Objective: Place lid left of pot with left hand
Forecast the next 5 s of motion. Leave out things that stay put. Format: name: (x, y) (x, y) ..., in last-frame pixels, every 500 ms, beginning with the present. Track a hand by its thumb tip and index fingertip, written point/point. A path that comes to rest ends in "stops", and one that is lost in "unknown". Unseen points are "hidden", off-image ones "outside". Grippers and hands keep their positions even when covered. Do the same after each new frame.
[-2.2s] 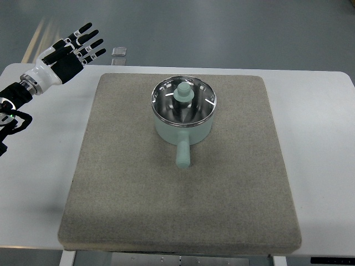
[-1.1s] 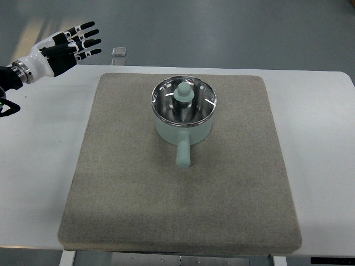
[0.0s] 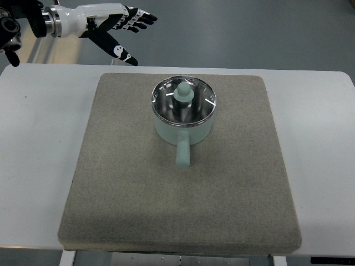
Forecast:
glass lid with mint green knob: (184, 101) (184, 101) (184, 101) (184, 101) (184, 101) (184, 101) (183, 101) (182, 101) (182, 96) (169, 74) (137, 66)
black and white robot hand: (136, 64)/(156, 19) (148, 75)/(175, 36) (159, 87)/(193, 53) (170, 98)/(211, 70) (169, 100)/(204, 79) (171, 99)/(196, 87) (175, 96)/(191, 89) (176, 94)/(190, 90) (176, 89)/(190, 85) (162, 67)/(176, 61) (130, 59)/(144, 53)

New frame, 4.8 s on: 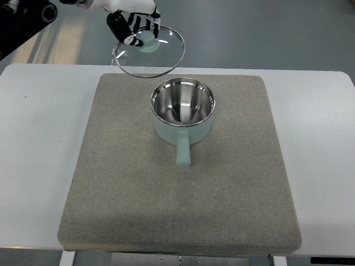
glass lid with mint green knob: (149, 52) (122, 85) (102, 113) (110, 117) (110, 122) stops
black and white robot hand: (142, 44)/(156, 38) (115, 79)/(127, 72) (95, 108)/(107, 101) (103, 113)/(115, 105) (101, 118)/(116, 103) (94, 113)/(118, 75) (93, 87)/(100, 53) (85, 64)/(82, 40) (72, 42)/(67, 34) (78, 38)/(72, 30) (84, 38)/(78, 30)

